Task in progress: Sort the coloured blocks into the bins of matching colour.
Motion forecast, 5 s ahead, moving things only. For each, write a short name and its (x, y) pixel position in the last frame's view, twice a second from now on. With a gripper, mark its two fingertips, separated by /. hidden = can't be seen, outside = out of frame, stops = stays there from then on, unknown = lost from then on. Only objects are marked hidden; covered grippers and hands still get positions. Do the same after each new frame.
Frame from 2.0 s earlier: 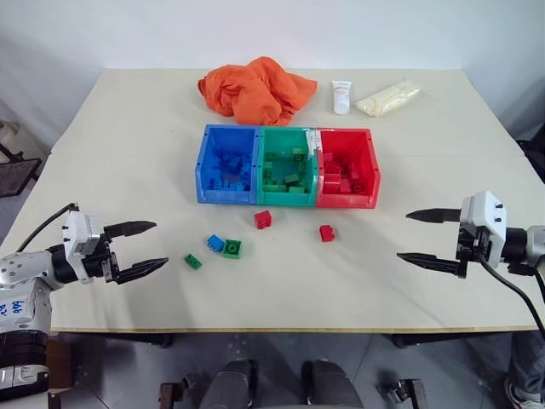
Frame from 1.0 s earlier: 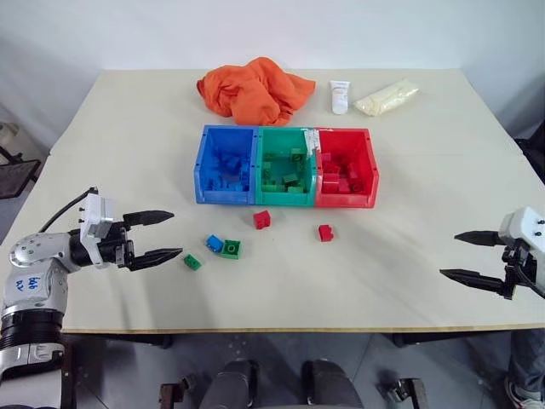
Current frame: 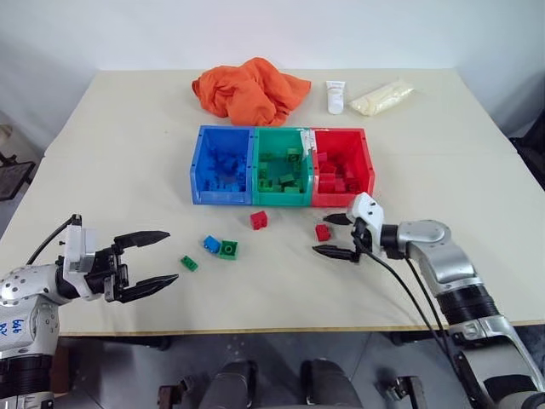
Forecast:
small red block: (323, 233) (322, 236) (342, 151) (338, 159) (341, 161) (344, 162) (346, 162) stops
blue block: (211, 245) (211, 245) (211, 245) (211, 245) (215, 244) (216, 243) (218, 243) stops
narrow green block: (189, 263) (189, 263) (189, 263) (189, 263) (192, 262) (194, 262) (195, 261) stops
left gripper: (170, 233)/(179, 275) (175, 226)/(183, 268) (186, 217)/(194, 257) (189, 211)/(197, 251) (186, 215)/(193, 254) (188, 228)/(194, 270) (195, 227)/(206, 266) (201, 217)/(220, 253) (238, 210)/(258, 241) (259, 203)/(279, 233) (265, 207)/(278, 234)
right gripper: (323, 218)/(312, 248) (318, 229)/(312, 245) (353, 135)/(335, 151) (347, 133)/(324, 165) (391, 225)/(385, 265) (373, 217)/(368, 257) (362, 215)/(358, 255) (353, 211)/(351, 251) (353, 215)/(348, 254) (357, 219)/(348, 258) (359, 222)/(349, 260)

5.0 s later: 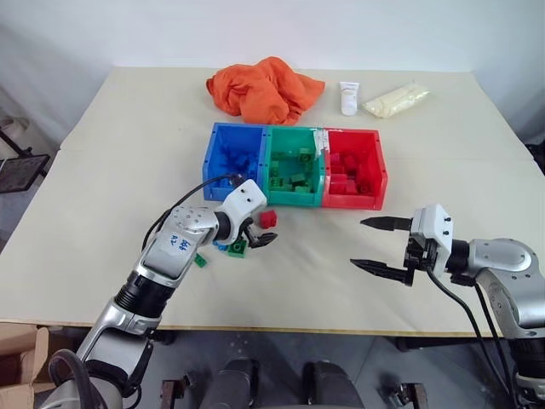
red block: (268, 219) (268, 218) (282, 202) (316, 194) (351, 186) (363, 183) (362, 183) (361, 182) (359, 181) (358, 181) (362, 182)
left gripper: (265, 207)/(278, 234) (267, 212)/(273, 225) (278, 199)/(287, 211) (306, 172)/(316, 190) (334, 145)/(346, 168) (310, 140)/(323, 169) (232, 185)/(246, 219) (179, 216)/(192, 253) (234, 219)/(232, 256) (244, 230)/(238, 264) (250, 234)/(249, 253)
right gripper: (359, 222)/(349, 260) (360, 222)/(349, 259) (362, 220)/(351, 257) (372, 218)/(358, 256) (383, 216)/(364, 254) (378, 207)/(361, 246) (367, 202)/(355, 241) (359, 198)/(350, 237) (362, 209)/(353, 247) (371, 214)/(358, 252) (372, 216)/(358, 253)

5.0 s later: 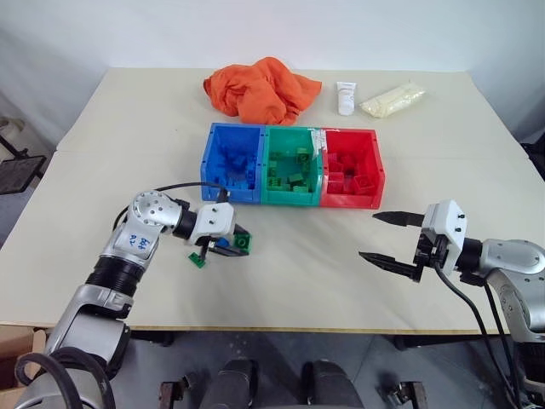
square green block: (242, 243) (285, 171) (286, 173) (279, 175) (282, 175) (285, 175) (280, 175) (284, 175) (284, 175) stops
blue block: (221, 243) (223, 241) (221, 241) (216, 243) (218, 243) (221, 242) (216, 244) (235, 231) (228, 141) (234, 168) (234, 174)
left gripper: (250, 234)/(249, 253) (288, 163)/(297, 181) (299, 143)/(314, 172) (241, 163)/(250, 202) (176, 211)/(194, 246) (199, 210)/(213, 246) (216, 225)/(222, 258) (234, 222)/(239, 239) (223, 132)/(236, 148) (222, 130)/(240, 163) (188, 180)/(204, 217)
right gripper: (372, 216)/(358, 253) (378, 216)/(361, 253) (384, 217)/(366, 254) (375, 207)/(359, 244) (359, 202)/(348, 241) (357, 204)/(347, 243) (365, 213)/(353, 251) (366, 215)/(353, 251) (368, 211)/(354, 249) (369, 209)/(356, 247) (365, 207)/(353, 245)

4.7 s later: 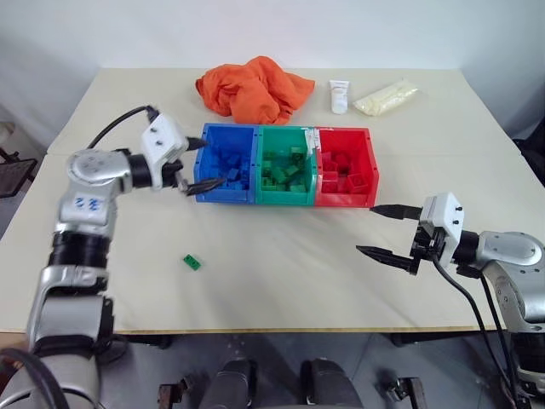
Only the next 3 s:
narrow green block: (192, 262) (194, 261) (194, 261) (193, 261) (213, 230) (281, 161) (298, 159)
left gripper: (209, 142)/(227, 179) (174, 205)/(189, 243) (167, 243)/(180, 280) (194, 246)/(202, 273) (216, 220)/(221, 237) (284, 148)/(293, 166) (289, 119)/(307, 153)
right gripper: (369, 209)/(356, 247) (362, 205)/(352, 243) (359, 205)/(350, 244) (363, 209)/(353, 248) (368, 210)/(357, 248) (375, 212)/(360, 249) (383, 208)/(365, 245)

